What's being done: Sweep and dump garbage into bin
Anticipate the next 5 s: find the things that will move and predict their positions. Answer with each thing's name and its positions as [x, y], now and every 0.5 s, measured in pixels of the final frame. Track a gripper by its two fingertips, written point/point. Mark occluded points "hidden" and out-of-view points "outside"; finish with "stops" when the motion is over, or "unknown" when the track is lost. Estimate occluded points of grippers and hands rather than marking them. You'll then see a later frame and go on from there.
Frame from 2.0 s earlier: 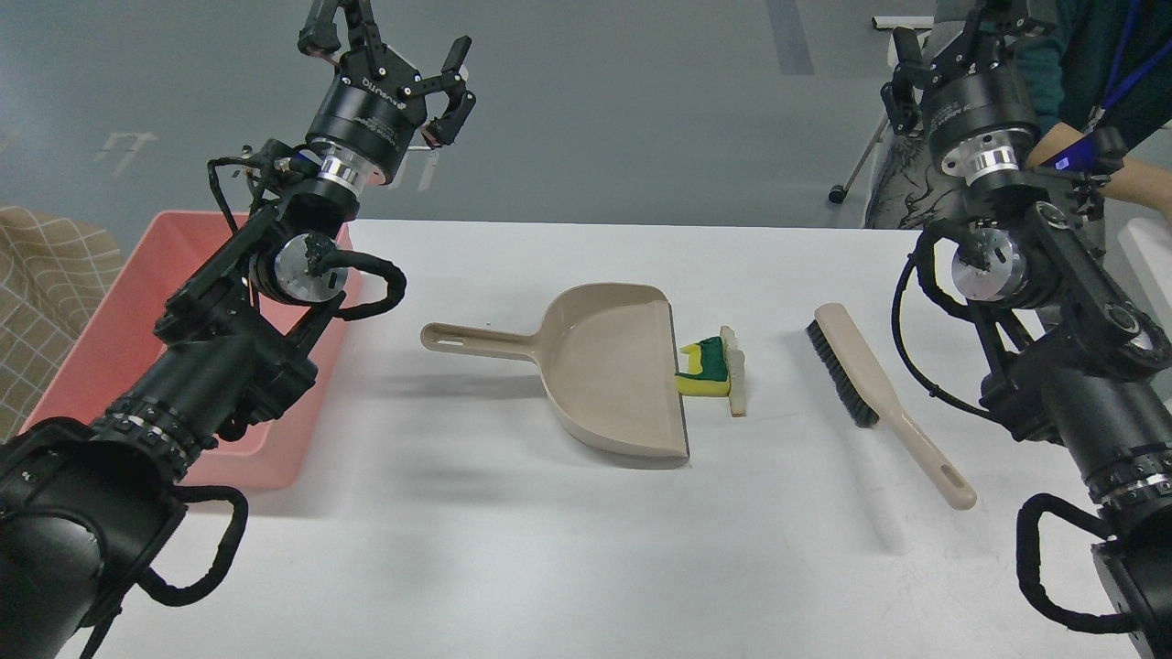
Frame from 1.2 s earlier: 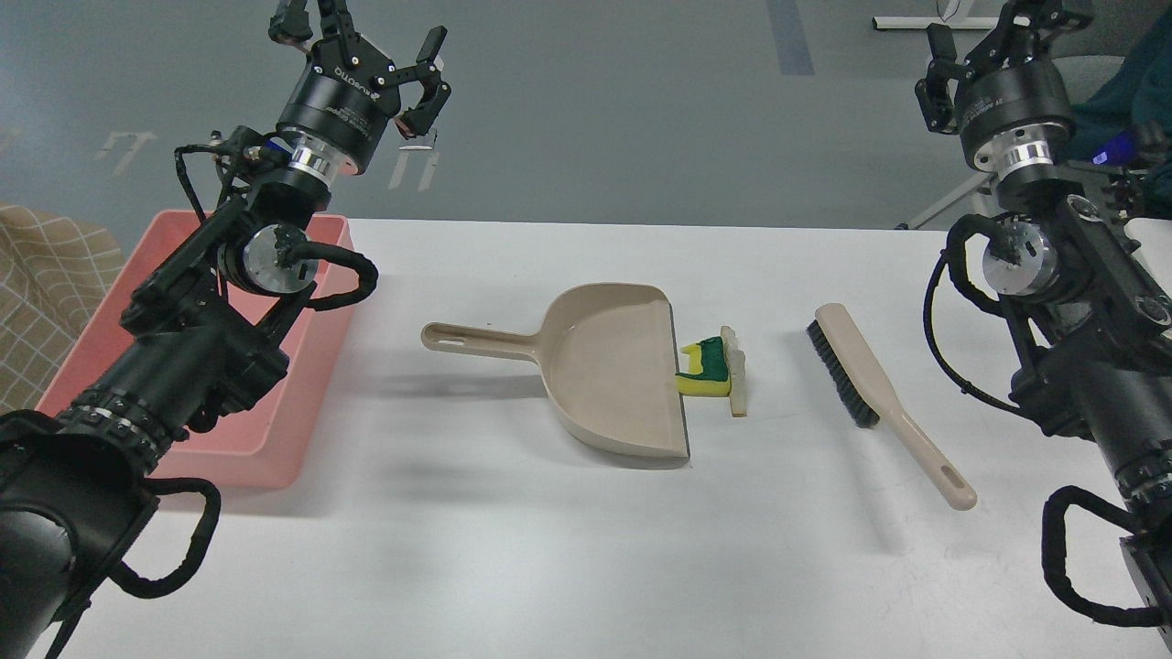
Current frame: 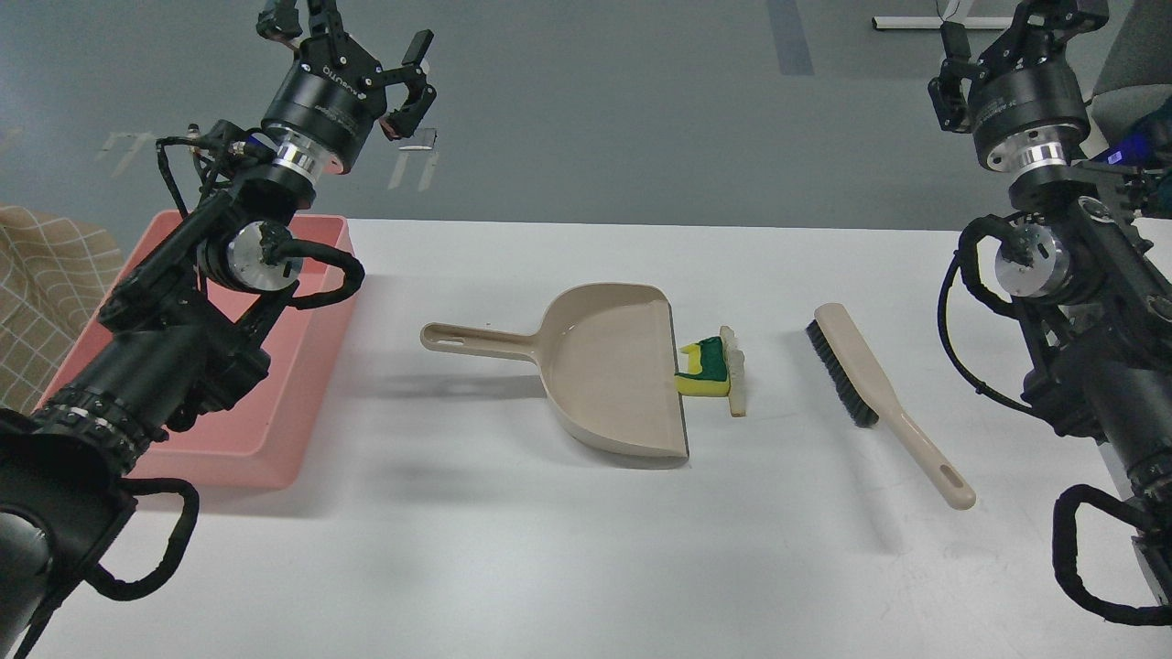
robot's left gripper: outside/[413, 30] outside/[462, 58] [440, 91]/[462, 160] [511, 308]/[487, 334] [510, 346]/[478, 379] [473, 334]/[446, 375] [479, 312]/[452, 353] [482, 305]/[463, 334] [470, 320]/[470, 320] stops
robot's right gripper: outside/[955, 20] outside/[958, 29] outside/[971, 61] [1043, 8]/[969, 79] [1034, 17]/[962, 87] [1035, 16]/[962, 87] [1035, 16]/[962, 86] [1035, 14]/[962, 85] [1035, 14]/[962, 85] [1046, 9]/[979, 84] [969, 209]/[989, 258]

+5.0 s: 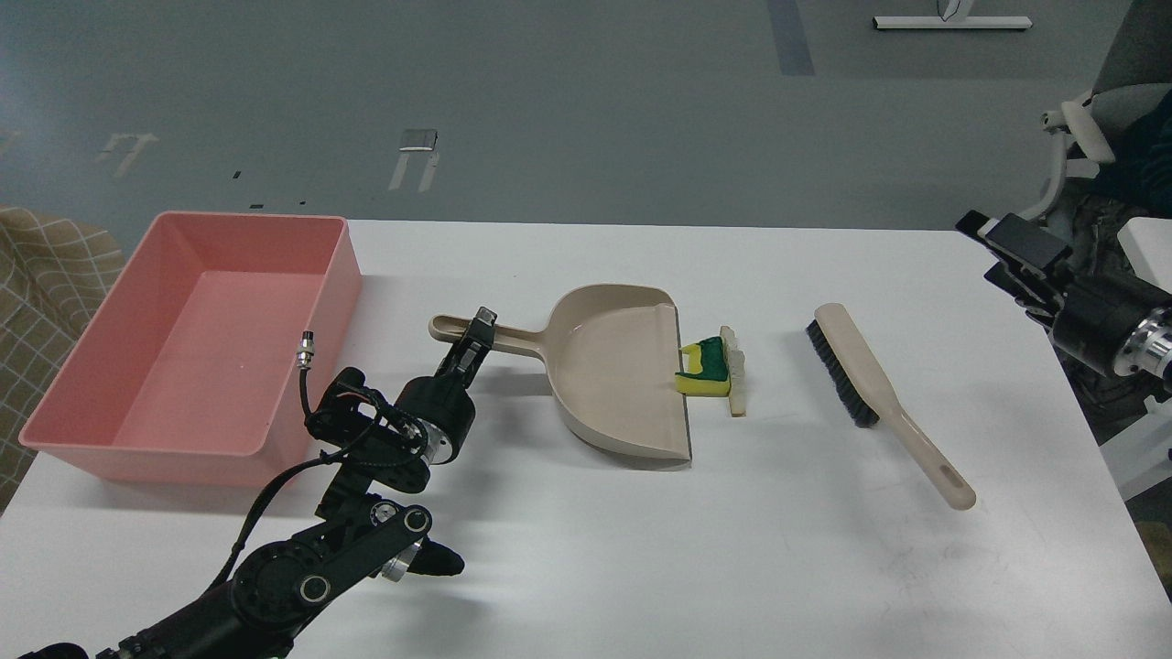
beige dustpan: [597, 366] [600, 365] [603, 364] [604, 364] [604, 364] [604, 364] [604, 364] [603, 364] [603, 364] [599, 350] [523, 233]
beige hand brush: [875, 390] [875, 390] [875, 390] [875, 390] [875, 390] [871, 390] [867, 362] [791, 382] [716, 343] [861, 294] [882, 347]
yellow-green sponge: [703, 368] [703, 368] [703, 368] [703, 368] [703, 368] [703, 368] [703, 368] [701, 368] [619, 393] [608, 383] [545, 268]
bread slice: [734, 372] [734, 372] [734, 372] [734, 372] [734, 372] [734, 372] [734, 372] [733, 372] [641, 368] [626, 355] [556, 237]
robot's left gripper: [478, 318]/[478, 318] [481, 314]/[481, 314] [484, 311]/[484, 311] [485, 311]/[485, 311] [485, 309]/[485, 309] [485, 308]/[485, 308] [484, 308]/[484, 308] [484, 308]/[484, 308] [483, 308]/[483, 308] [474, 310]/[474, 310] [390, 212]/[390, 212]
robot's right gripper: [968, 213]/[989, 262] [921, 378]/[979, 381] [903, 414]/[965, 406] [877, 438]/[932, 431] [878, 453]/[913, 448] [897, 449]/[902, 448] [896, 428]/[896, 428] [833, 439]/[833, 439] [728, 424]/[728, 424] [862, 346]/[862, 346] [906, 402]/[906, 402]

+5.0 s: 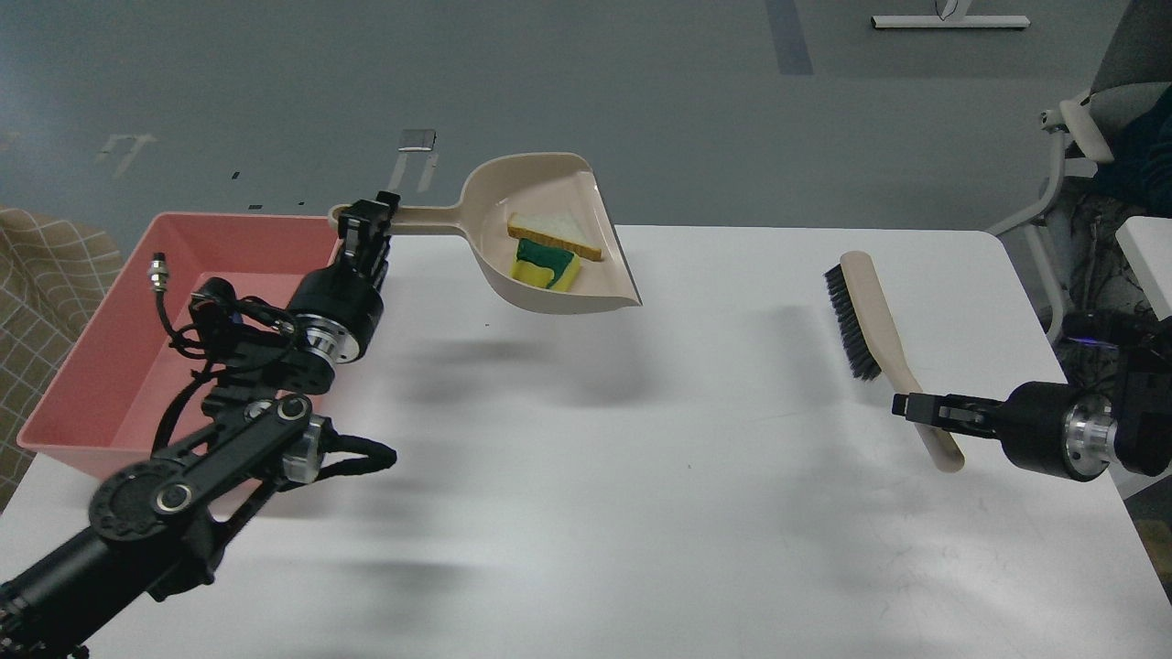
beige dustpan: [522, 231] [304, 148] [176, 181] [59, 201] [78, 120] [351, 138] [580, 253] [561, 295] [563, 331] [561, 334] [564, 342]
beige hand brush: [883, 348] [859, 355] [840, 366] [826, 377] [829, 380] [835, 394] [840, 403] [839, 406] [838, 406] [834, 396] [829, 383]
yellow-green sponge: [544, 265] [339, 181] [269, 263] [232, 367] [149, 420] [121, 438] stops
bread slice: [555, 234] [345, 148] [271, 218] [211, 335] [160, 390] [143, 408] stops
robot's left gripper: [386, 208]/[386, 208] [100, 129]/[100, 129] outside outside outside outside [456, 154]/[456, 154] [442, 209]/[442, 209] [448, 245]/[447, 247] [457, 264]/[440, 312] [453, 308]/[435, 355]
robot's right gripper: [905, 403]/[905, 403] [877, 414]/[877, 414] [852, 430]/[852, 430] [845, 434]/[845, 434] [845, 439]/[845, 439] [853, 452]/[853, 452] [861, 461]/[861, 461] [859, 465]/[859, 465] [859, 466]/[859, 466] [858, 457]/[858, 457] [855, 435]/[855, 435]

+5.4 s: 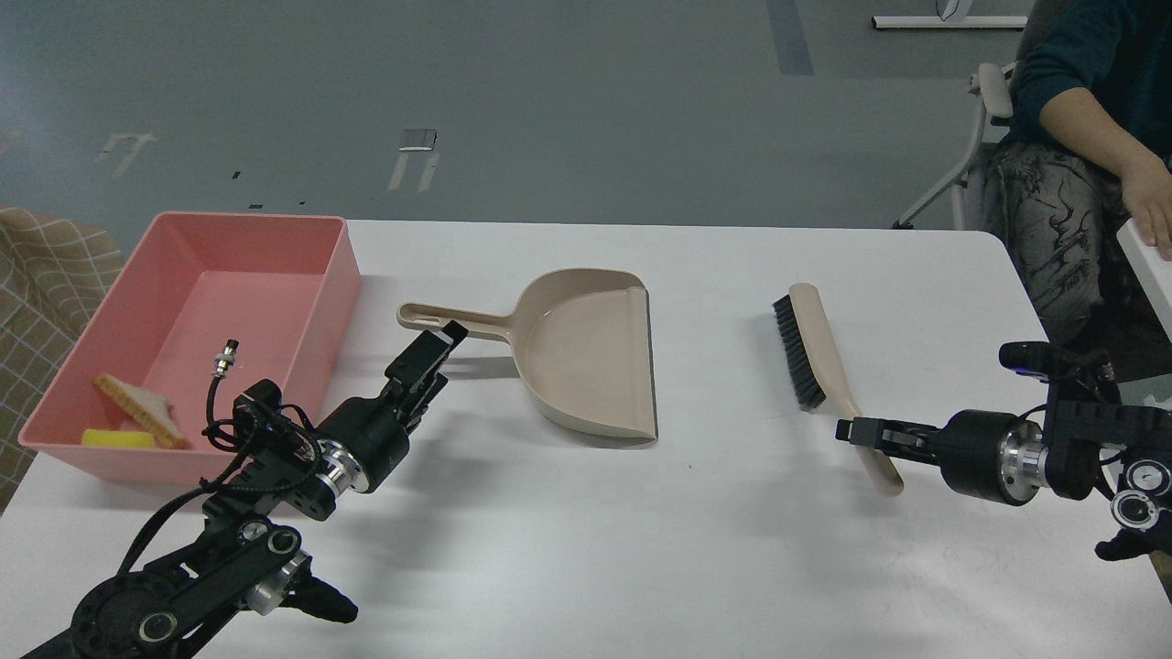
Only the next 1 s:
robot's left gripper: [450, 325]/[433, 370] [434, 323]/[423, 371] [231, 98]/[283, 176]
robot's right gripper: [835, 428]/[855, 434] [862, 380]/[917, 401] [1131, 65]/[1128, 142]

